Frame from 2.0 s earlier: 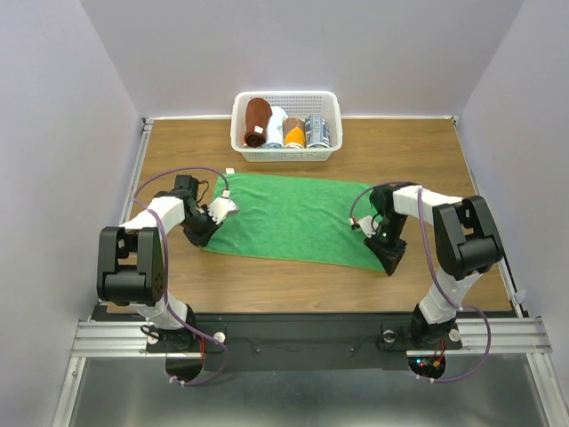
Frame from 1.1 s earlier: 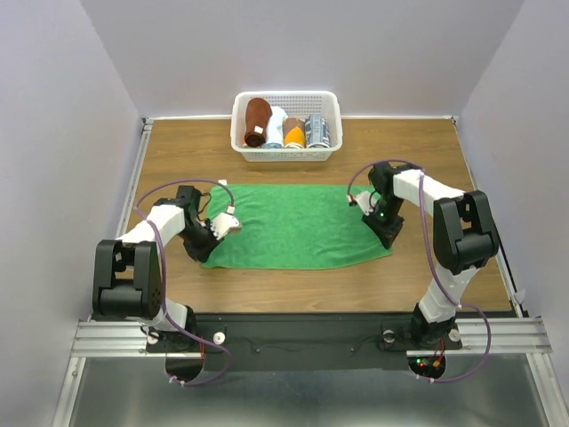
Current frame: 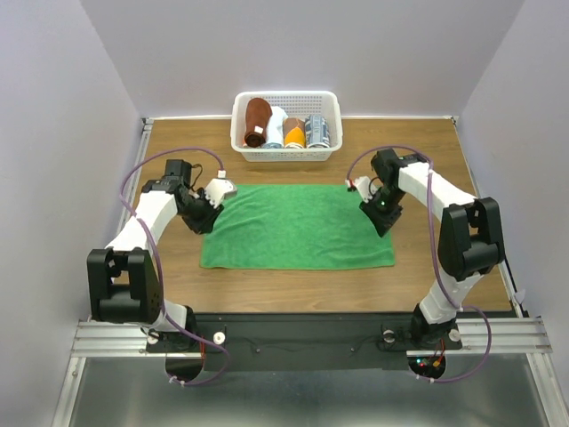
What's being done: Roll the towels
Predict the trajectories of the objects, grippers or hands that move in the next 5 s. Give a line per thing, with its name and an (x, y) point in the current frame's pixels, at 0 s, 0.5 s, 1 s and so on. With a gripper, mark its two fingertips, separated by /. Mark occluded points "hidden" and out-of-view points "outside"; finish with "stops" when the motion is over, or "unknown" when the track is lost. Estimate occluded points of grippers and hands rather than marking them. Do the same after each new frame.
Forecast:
green towel: (298, 227) (298, 226) (299, 225) (299, 224) (299, 224) (299, 224) (299, 224) (300, 222) (301, 211) (301, 220) (301, 230)
robot's left gripper: (208, 225)/(212, 230) (218, 211)/(222, 214) (218, 203)/(225, 207) (196, 166)/(217, 175) (203, 175)/(213, 179) (207, 185)/(216, 188) (214, 187)/(216, 187) (216, 180)/(216, 180) (211, 170)/(211, 170) (209, 201)/(209, 201) (204, 227)/(204, 227)
robot's right gripper: (381, 237)/(383, 235) (375, 232)/(377, 230) (367, 222)/(376, 216) (377, 184)/(391, 179) (375, 182)/(384, 179) (378, 181)/(379, 180) (379, 181)/(379, 181) (377, 178)/(377, 178) (388, 169)/(388, 169) (391, 190)/(391, 190) (398, 222)/(398, 222)

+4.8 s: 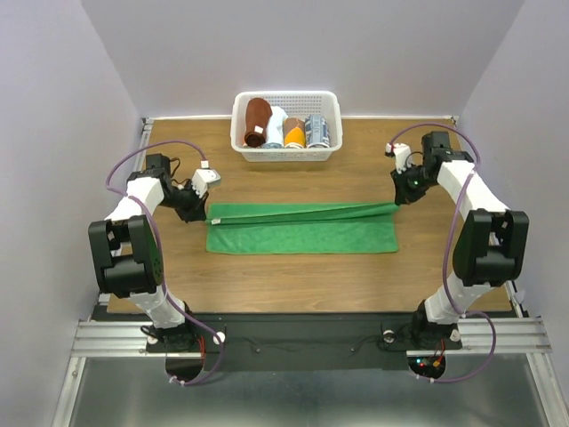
robot's left gripper: (206, 217)/(206, 217) (205, 235)/(205, 235) (206, 237)/(206, 237) (204, 232)/(204, 232) (204, 242)/(204, 242) (204, 244)/(204, 244) (202, 245)/(203, 248) (203, 232)/(206, 238) (220, 223)/(220, 223) (215, 199)/(224, 203) (198, 170)/(225, 182)
robot's right gripper: (396, 203)/(396, 203) (396, 234)/(396, 234) (394, 238)/(394, 238) (396, 231)/(396, 231) (396, 239)/(396, 239) (396, 240)/(396, 240) (395, 247)/(399, 242) (391, 224)/(394, 220) (385, 228)/(389, 226) (385, 214)/(399, 210) (398, 222)/(408, 221)

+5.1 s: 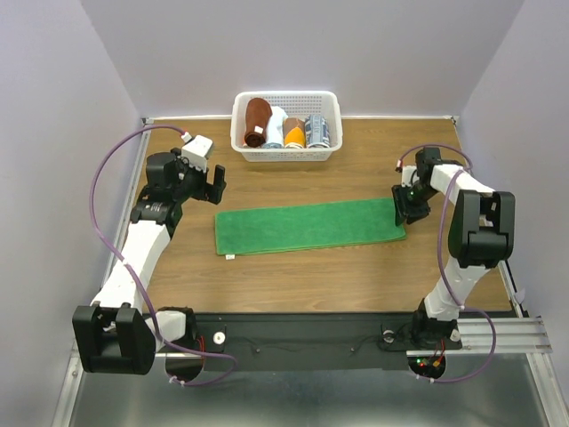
green towel: (309, 227) (309, 227) (303, 227) (297, 227) (292, 228) (289, 228) (287, 228) stops
robot's left gripper: (198, 171)/(225, 183) (198, 177)/(224, 188) (197, 176)/(224, 186) (198, 179)/(225, 188) (198, 183)/(224, 192) (198, 185)/(224, 193) (198, 185)/(224, 193) (198, 185)/(224, 193) (200, 186)/(226, 195) (212, 193)/(231, 200) (223, 214)/(234, 219)
robot's right gripper: (397, 224)/(407, 223) (393, 223)/(396, 223) (389, 218)/(389, 218) (356, 219)/(356, 219) (330, 225)/(330, 225) (316, 225)/(316, 225) (308, 227)/(308, 227) (305, 230)/(305, 230) (297, 219)/(300, 219) (328, 239)/(329, 239) (326, 254)/(327, 254)

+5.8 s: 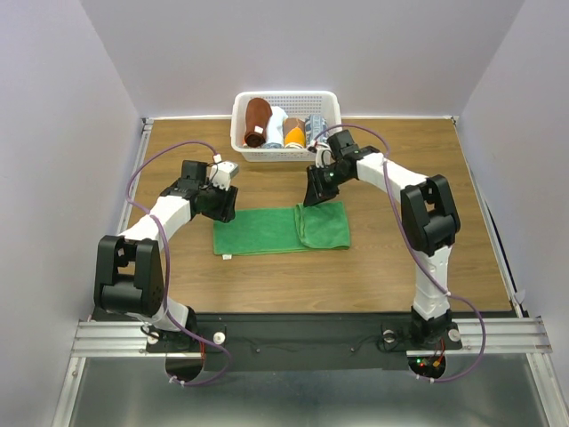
green towel: (284, 228) (284, 228) (281, 228) (280, 229) (280, 229) (288, 228) (303, 227) (305, 226) (305, 224) stops
robot's left gripper: (222, 210)/(235, 216) (222, 209)/(235, 215) (222, 209)/(235, 215) (222, 212)/(234, 217) (227, 230)/(227, 230) (240, 207)/(240, 207) (276, 184)/(276, 184) (273, 202)/(274, 202) (287, 191)/(287, 192) (262, 161)/(283, 176) (276, 219)/(282, 241)
robot's right gripper: (304, 206)/(308, 206) (297, 217)/(303, 216) (296, 217)/(296, 217) (288, 223)/(294, 222) (328, 207)/(330, 206) (337, 251)/(338, 250) (326, 261)/(329, 259) (330, 270)/(332, 269) (312, 274)/(315, 274) (306, 264)/(309, 262) (317, 275)/(320, 274)

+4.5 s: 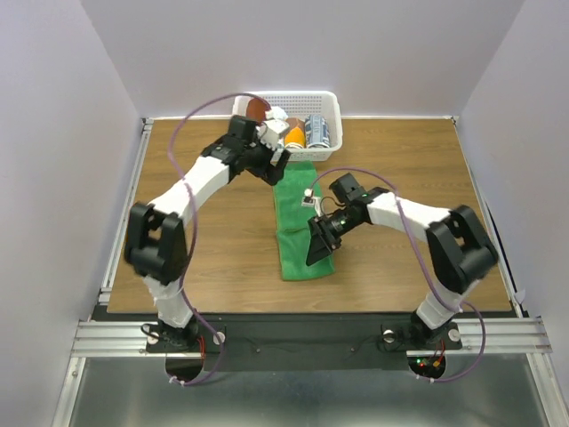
robot's left gripper: (262, 161)/(283, 176) (277, 219)/(282, 242) (295, 271)/(293, 290) (301, 276)/(300, 278) (297, 290)/(297, 291) (298, 276)/(298, 276) (292, 254)/(292, 254) (292, 247)/(292, 248) (289, 243)/(289, 244) (269, 226)/(271, 236) (282, 233)/(281, 252)
robot's right gripper: (306, 264)/(309, 261) (317, 275)/(320, 274) (317, 276)/(319, 276) (306, 254)/(308, 253) (306, 270)/(308, 270) (305, 234)/(311, 230) (325, 217)/(332, 214) (317, 232)/(319, 232) (306, 253)/(308, 253) (306, 256)/(308, 256) (303, 248)/(307, 248)

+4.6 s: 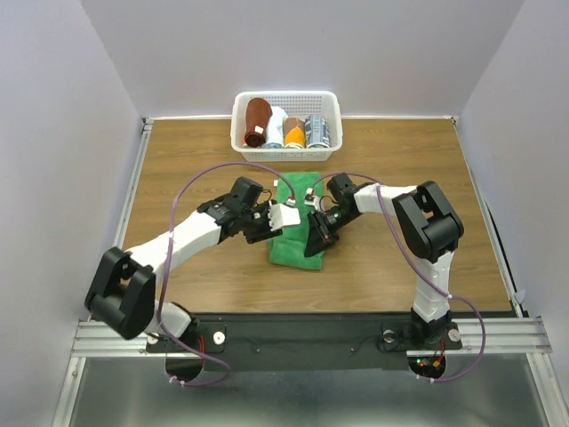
robot's left gripper: (266, 221)/(268, 236) (282, 232)/(281, 251) (283, 232)/(283, 246) (284, 243)/(284, 246) (280, 238)/(280, 239) (280, 232)/(282, 244) (280, 240)/(280, 240) (274, 239)/(275, 240) (274, 237)/(275, 242) stops
robot's right gripper: (306, 255)/(308, 256) (302, 244)/(306, 244) stops

